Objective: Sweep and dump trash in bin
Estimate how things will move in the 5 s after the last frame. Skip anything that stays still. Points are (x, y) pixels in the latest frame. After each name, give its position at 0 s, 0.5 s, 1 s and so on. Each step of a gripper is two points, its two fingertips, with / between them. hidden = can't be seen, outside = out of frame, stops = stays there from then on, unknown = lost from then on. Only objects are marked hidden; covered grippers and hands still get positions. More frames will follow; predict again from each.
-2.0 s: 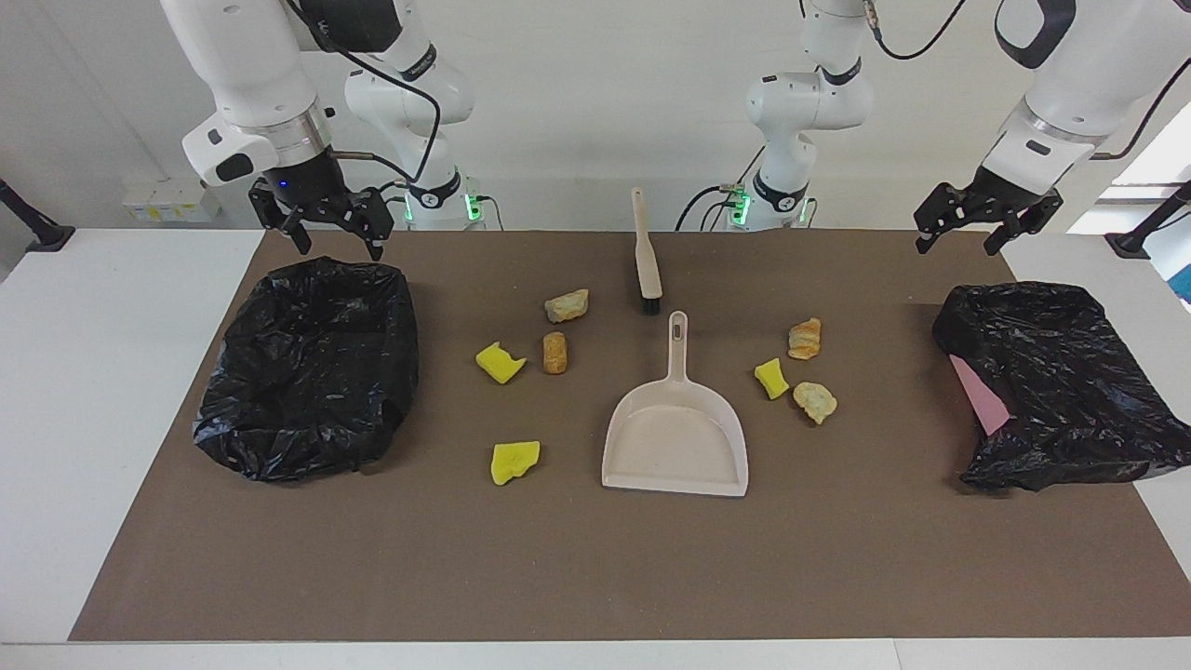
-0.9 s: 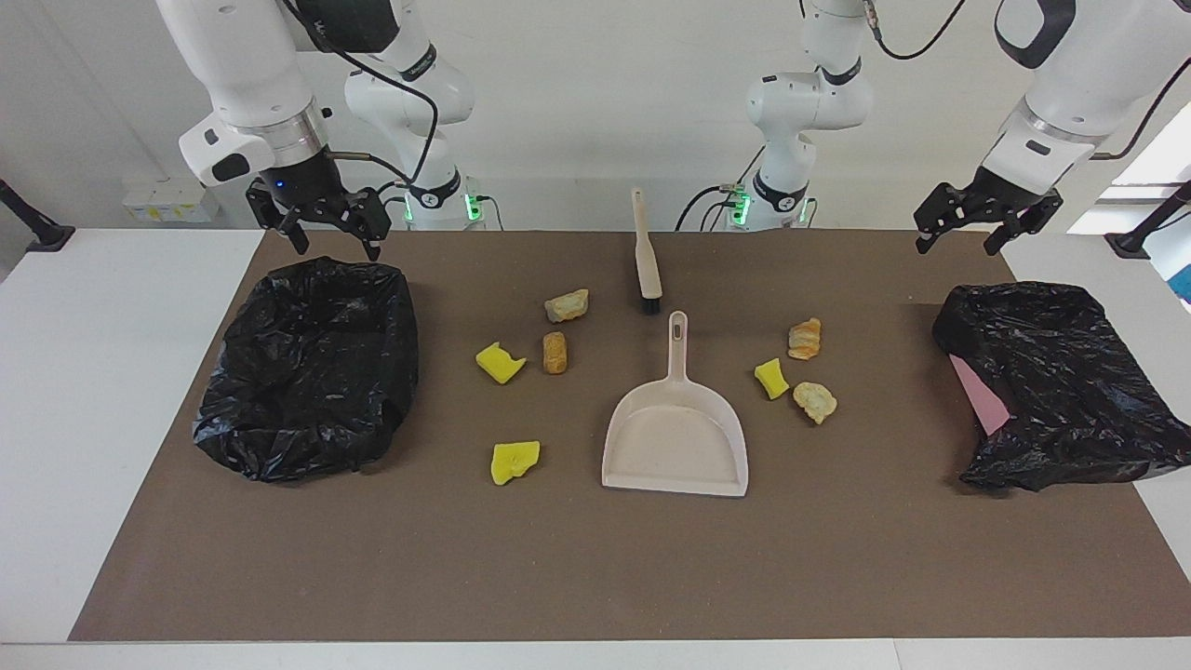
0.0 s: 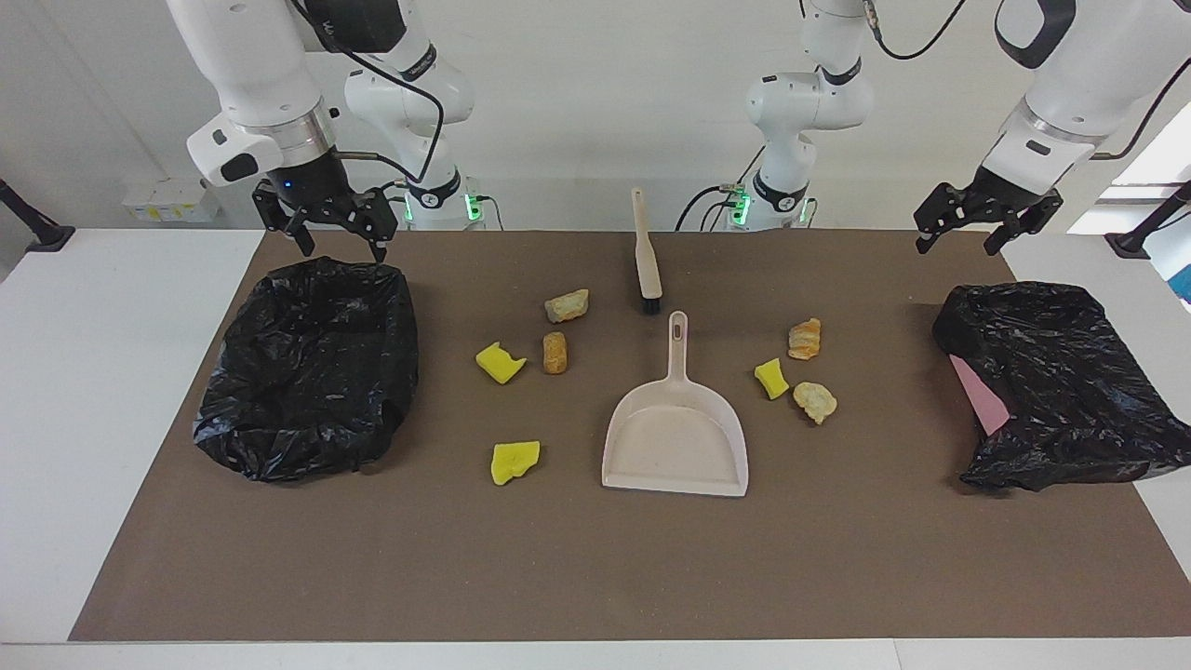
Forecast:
robot's left gripper: (925, 249)/(989, 249) (925, 249)/(988, 249) (891, 250)/(955, 255) (828, 275)/(883, 286) (775, 267)/(823, 281) (738, 252)/(781, 270) (712, 232)/(752, 253) (687, 219)/(724, 242) (653, 203)/(692, 223) (627, 204)/(668, 216) (614, 211)/(655, 220)
robot's right gripper: (312, 251)/(379, 258) (378, 280)/(444, 284) (507, 325)/(570, 331) (596, 344)/(653, 350) (644, 335)/(697, 337) (649, 354)/(701, 356) (661, 352)/(705, 353) (663, 346)/(704, 347) (667, 350)/(693, 351) (668, 351)/(685, 353) (656, 348)/(673, 344)

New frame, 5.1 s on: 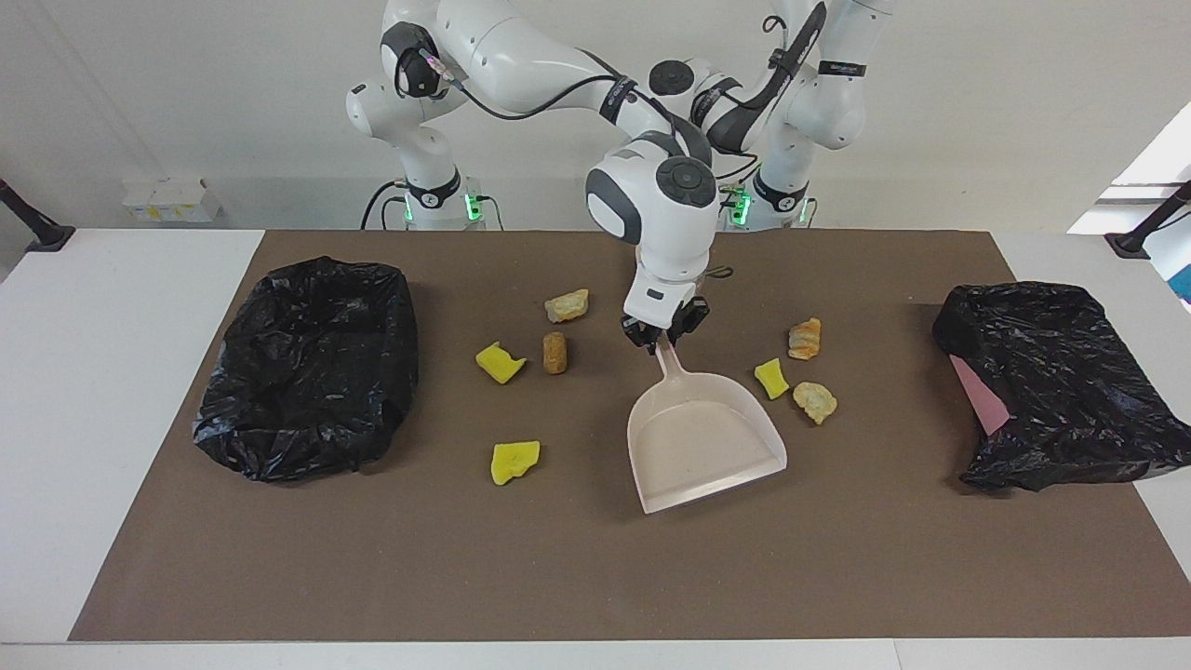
beige dustpan: (700, 430) (700, 428) (678, 408) (666, 393) (658, 379) stops
beige hand brush: hidden hidden (646, 259) (700, 276) (769, 292) (816, 298) (807, 302) (787, 326) (816, 346) (826, 365) (761, 368)
striped orange croissant: (804, 339) (804, 339) (804, 339) (804, 339) (804, 339) (804, 338) (800, 328) (772, 356) (769, 360) (763, 362) (728, 354)
small yellow-green sponge piece: (770, 378) (770, 378) (770, 378) (770, 378) (770, 378) (770, 378) (770, 378) (769, 383) (768, 388) (762, 390) (716, 377)
pale pastry piece: (813, 402) (813, 402) (813, 402) (813, 402) (813, 402) (813, 402) (813, 402) (813, 404) (816, 414) (812, 418) (736, 407)
robot's left gripper: (615, 212)/(655, 221) (624, 220)/(648, 225) (634, 231)/(646, 233) (661, 228)/(673, 226) (727, 246)/(739, 241) (774, 260)/(783, 253) (767, 274)/(776, 268) (754, 295)/(765, 291) (790, 303)/(803, 300) (801, 324)/(814, 322) (753, 324)/(767, 325)
robot's right gripper: (651, 352)/(667, 347) (618, 371)/(630, 360) (590, 388)/(595, 372) (575, 377)/(576, 362) (572, 375)/(572, 359) (578, 370)/(578, 355) stops

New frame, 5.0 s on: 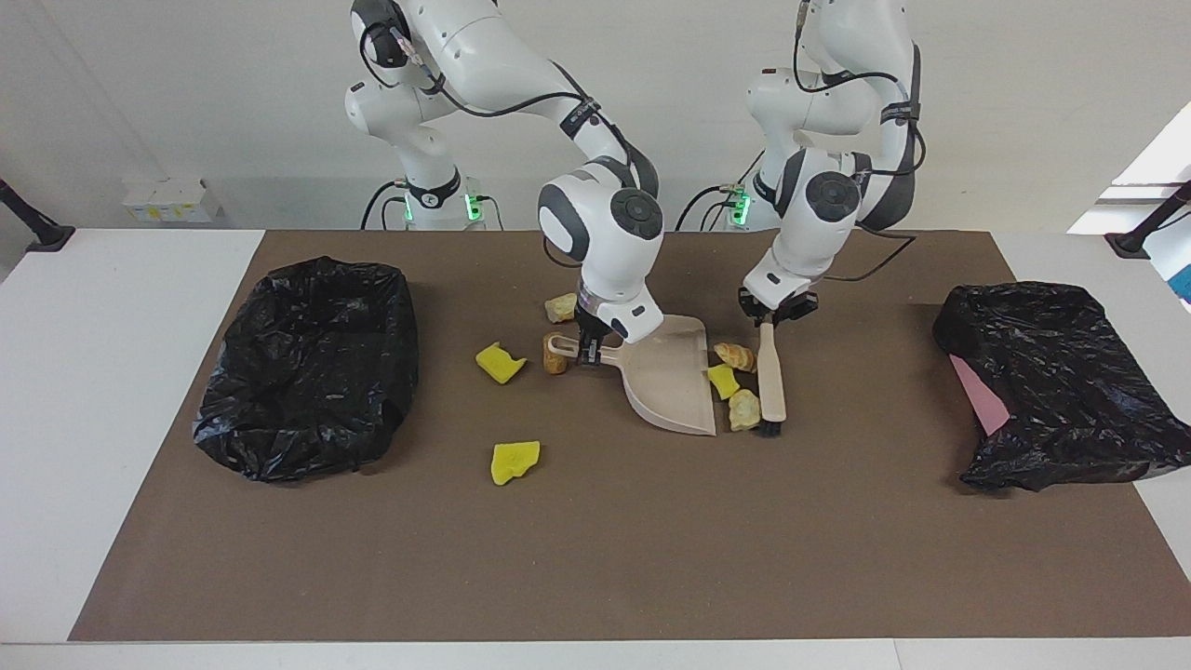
beige dustpan: (659, 370) (659, 370) (662, 377) (647, 382) (592, 372) (477, 346) (366, 340) (329, 327) (318, 314) (312, 301) (310, 286)
beige hand brush: (769, 370) (692, 347) (728, 346) (766, 340) (752, 317) (678, 279) (647, 272) stops
striped orange croissant: (735, 356) (662, 343) (659, 349) (645, 353) (592, 343) (490, 316) (390, 311) (365, 301) (357, 305) (348, 331) (337, 367)
small yellow-green sponge piece: (722, 380) (658, 356) (662, 368) (649, 373) (593, 361) (477, 333) (362, 327) (336, 318) (323, 325) (309, 332) (294, 325)
pale pastry piece: (744, 409) (655, 386) (659, 396) (644, 402) (585, 391) (461, 366) (336, 353) (305, 340) (291, 352) (290, 383) (301, 402)
robot's left gripper: (758, 325)/(772, 326) (690, 301)/(702, 305) (711, 297)/(723, 300) (759, 296)/(772, 296) (737, 272)/(750, 272) (663, 233)/(676, 232) (632, 233)/(643, 233) (619, 234)/(655, 233) (636, 258)/(678, 256) (690, 300)/(735, 301) (758, 327)/(806, 333)
robot's right gripper: (581, 364)/(582, 350) (581, 365)/(582, 350) (584, 368)/(585, 354) (576, 376)/(578, 361) (496, 360)/(499, 345) (370, 318)/(380, 303) (273, 280)/(290, 267) (268, 240)/(287, 231) (272, 227)/(292, 221) (262, 211)/(281, 205) (260, 194)/(279, 188)

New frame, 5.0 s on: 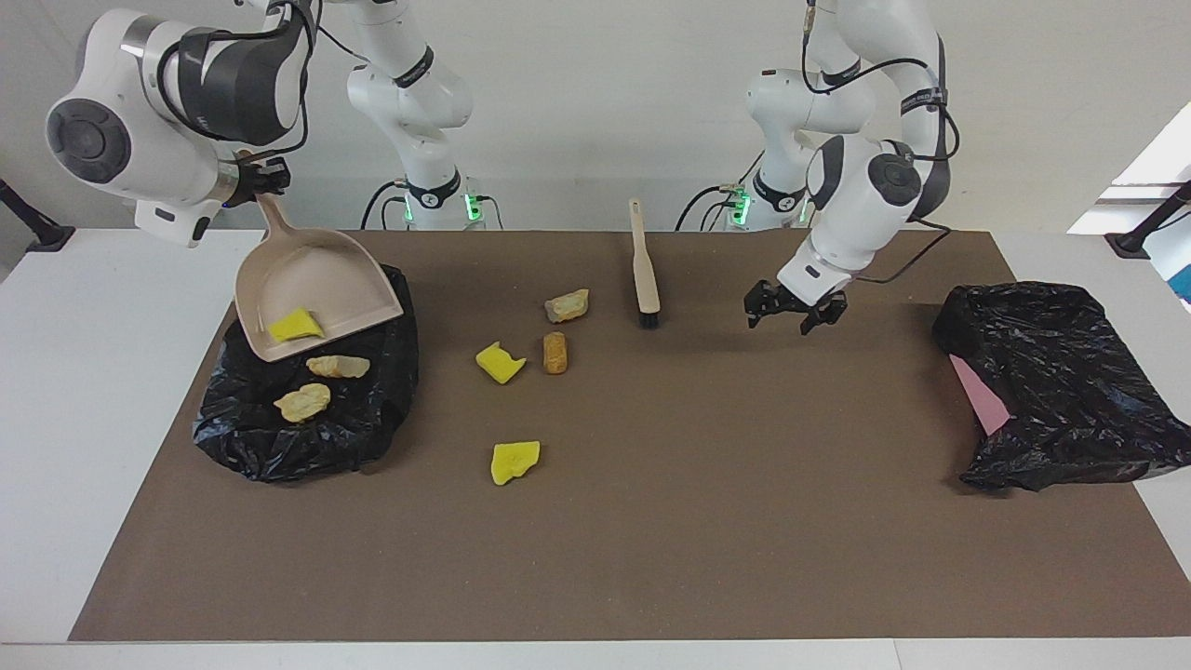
beige dustpan: (311, 287) (307, 279) (316, 265) (319, 273) (322, 275) (311, 264) (301, 262) (295, 271) (305, 331) (372, 394) (506, 434)
small yellow-green sponge piece: (294, 326) (290, 320) (301, 308) (304, 315) (308, 318) (318, 321) (333, 315) (341, 311) hidden (341, 311) (341, 311)
robot's left gripper: (750, 324)/(797, 330) (828, 340)/(881, 345) (897, 328)/(953, 330) (932, 288)/(991, 290) (948, 268)/(1013, 267) (935, 271)/(998, 271) (923, 284)/(987, 285) (924, 280)/(989, 282) stops
robot's right gripper: (260, 195)/(279, 188) (252, 184)/(271, 177) (252, 173)/(271, 165) (252, 181)/(272, 173) (253, 188)/(272, 179) (240, 180)/(258, 170) (217, 176)/(235, 165) (210, 173)/(229, 162) (226, 232)/(248, 223) (329, 286)/(353, 281) (492, 336)/(512, 334)

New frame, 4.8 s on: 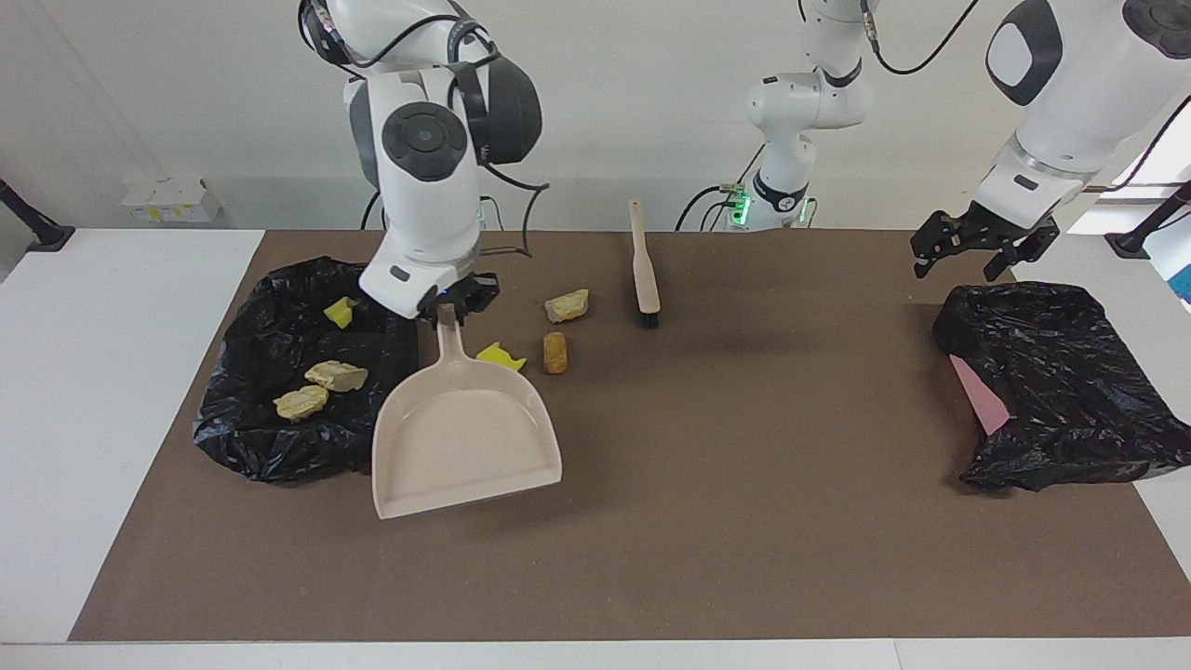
beige dustpan: (463, 430) (574, 439) (657, 448) (670, 448) stops
robot's left gripper: (923, 273)/(988, 275) (921, 273)/(986, 275) (921, 273)/(986, 276) (921, 274)/(986, 276) (910, 280)/(974, 284) (865, 299)/(928, 306) (792, 337)/(851, 347) (715, 351)/(770, 360) (647, 352)/(699, 358) (646, 361)/(683, 364) (660, 368)/(677, 368)
robot's right gripper: (432, 322)/(454, 320) (567, 345)/(587, 344) (643, 360)/(660, 361) (658, 367)/(675, 366) (650, 371)/(682, 370) (633, 329)/(686, 329) (636, 257)/(684, 257) (624, 235)/(668, 235) (625, 236)/(667, 237) (630, 237)/(661, 238) (639, 236)/(650, 237)

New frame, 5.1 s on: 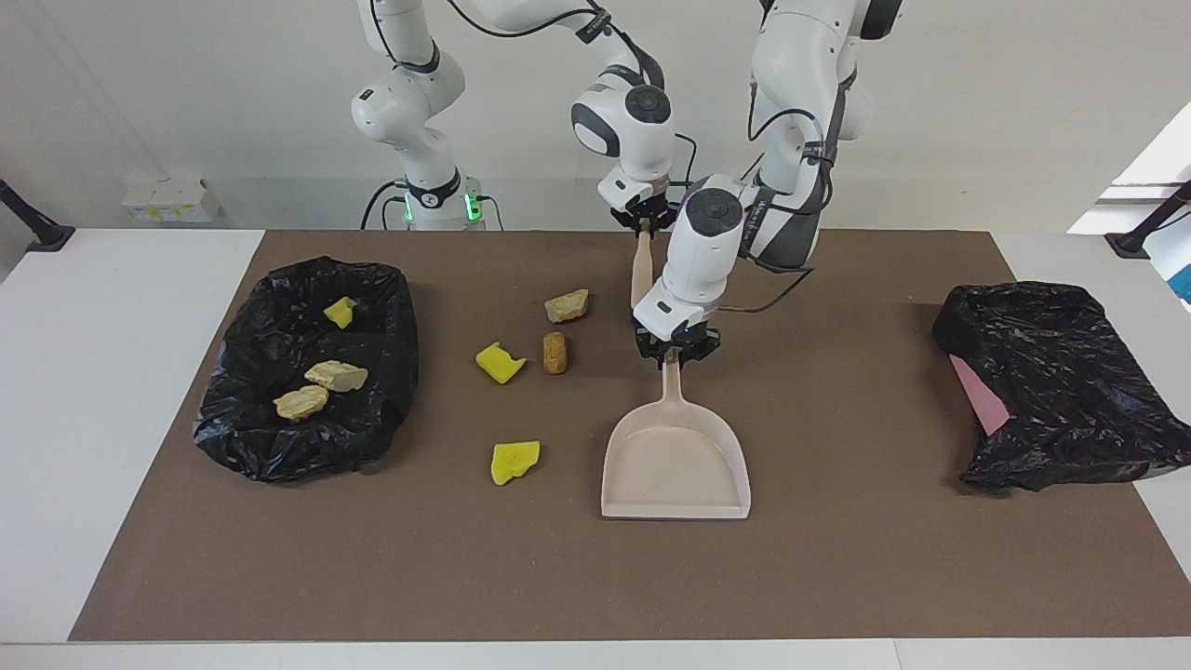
beige dustpan: (674, 452) (674, 452) (702, 465) (730, 450) (747, 425) (728, 384) (693, 361) (676, 361) stops
beige hand brush: (642, 272) (607, 259) (576, 259) (575, 278) (577, 304) (585, 333) (587, 351) (558, 384) (502, 430) (472, 451) (544, 424)
tan bread chunk: (568, 305) (568, 305) (568, 305) (570, 312) (577, 332) (594, 363) (605, 376) (604, 387) (597, 396) (597, 396) (608, 387)
orange-brown bread roll: (555, 352) (555, 352) (555, 352) (555, 352) (557, 366) (568, 397) (580, 415) (584, 424) (584, 424) (584, 424) (622, 412)
large yellow sponge piece: (514, 460) (514, 460) (514, 460) (514, 460) (514, 460) (514, 460) (514, 460) (514, 460) (514, 460) (520, 457) (575, 429)
robot's left gripper: (660, 368)/(677, 369) (659, 372)/(688, 373) (685, 386)/(703, 386) (745, 371)/(763, 376) (802, 361)/(817, 373) (805, 347)/(812, 362) (758, 334)/(763, 348) (745, 330)/(750, 345) stops
robot's right gripper: (639, 235)/(651, 236) (619, 218)/(631, 222) (605, 222)/(614, 229) (603, 243)/(611, 250) (603, 278)/(612, 285) (608, 300)/(619, 305) (606, 305)/(618, 308) (559, 333)/(573, 333) (490, 382)/(505, 382) (455, 399)/(470, 398) (531, 374)/(545, 372)

